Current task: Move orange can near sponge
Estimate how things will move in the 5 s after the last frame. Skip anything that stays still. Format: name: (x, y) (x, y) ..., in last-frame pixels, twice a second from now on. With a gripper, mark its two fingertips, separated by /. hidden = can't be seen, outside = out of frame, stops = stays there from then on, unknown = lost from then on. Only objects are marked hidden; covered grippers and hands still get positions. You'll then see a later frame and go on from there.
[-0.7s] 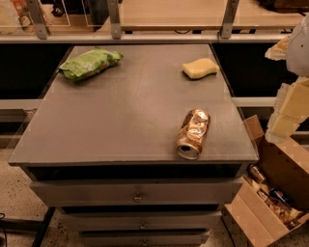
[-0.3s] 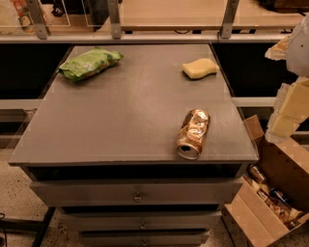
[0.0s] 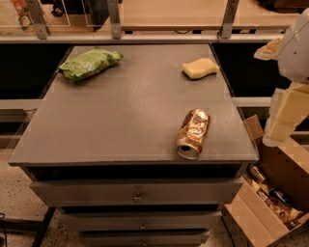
robot gripper with yellow fingers: (254, 56)/(266, 144) (220, 70)/(252, 153) (192, 86)/(239, 161) (171, 101)/(229, 167) (161, 110)/(222, 169) (153, 117)/(216, 170) (158, 123)/(204, 162) (164, 129)/(193, 156) (166, 131)/(194, 157) (167, 133)/(195, 158) (172, 130)/(199, 156)

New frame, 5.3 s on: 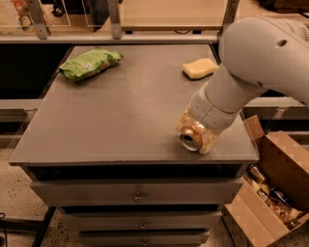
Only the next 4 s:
orange can: (199, 128) (202, 124) (204, 109) (208, 92) (211, 86) (213, 79) (213, 75) (214, 73) (212, 72)
robot gripper with yellow fingers: (177, 128)/(203, 153) (179, 124)/(205, 149) (183, 109)/(209, 132) (188, 91)/(213, 113) (191, 85)/(215, 106) (195, 78)/(217, 99) (196, 76)/(216, 96) (195, 73)/(216, 93) (192, 69)/(212, 91)

